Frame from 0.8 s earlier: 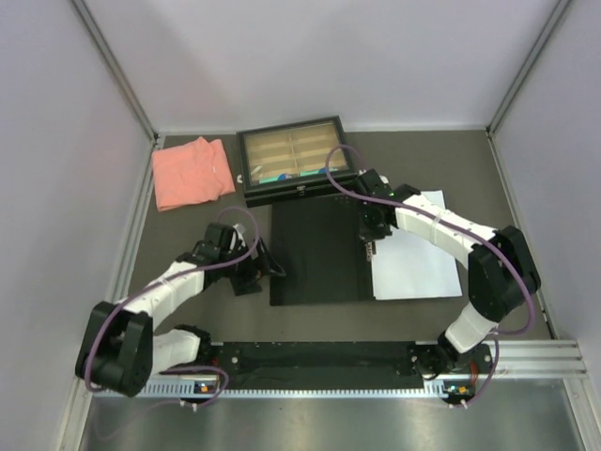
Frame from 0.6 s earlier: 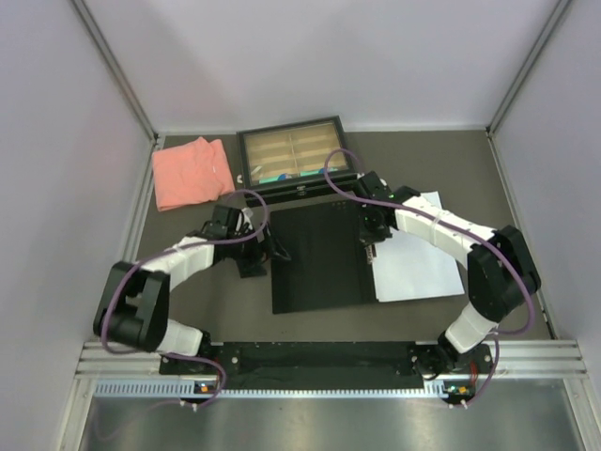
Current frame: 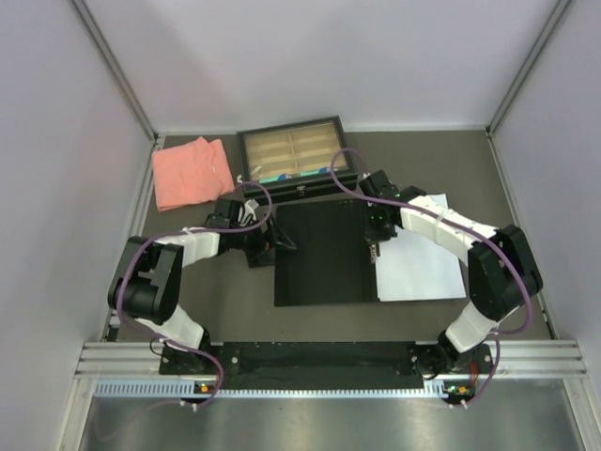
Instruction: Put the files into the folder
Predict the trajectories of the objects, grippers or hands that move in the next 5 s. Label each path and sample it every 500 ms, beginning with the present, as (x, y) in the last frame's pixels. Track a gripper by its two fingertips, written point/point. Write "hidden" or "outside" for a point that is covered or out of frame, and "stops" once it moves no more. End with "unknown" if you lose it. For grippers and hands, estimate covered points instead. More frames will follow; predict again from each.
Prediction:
grey folder with black interior: (369, 251) (367, 250) (372, 255) (369, 257) (352, 258) (335, 260) (319, 262) (319, 256) (324, 252) (317, 266) (319, 272)
white paper sheets: (417, 249) (415, 250) (420, 252) (416, 256) (397, 260) (380, 261) (362, 258) (350, 249) (340, 256) hidden hidden
robot's left gripper: (276, 262)/(294, 247) (276, 249)/(294, 236) (281, 260)/(292, 248) (285, 252)/(293, 241) (283, 248)/(284, 246) (260, 256)/(260, 256) (253, 261)/(253, 261) (237, 269)/(259, 249) (225, 241)/(251, 225) (246, 253)/(269, 238) (296, 266)/(315, 256)
robot's right gripper: (370, 242)/(371, 241) (368, 242)/(370, 242) (372, 248)/(373, 247) (363, 252)/(364, 252) (346, 255)/(354, 254) (313, 284)/(341, 264) (269, 332)/(290, 306) (305, 305)/(306, 304) (323, 290)/(324, 290) (350, 302)/(351, 302) (357, 308)/(373, 311)

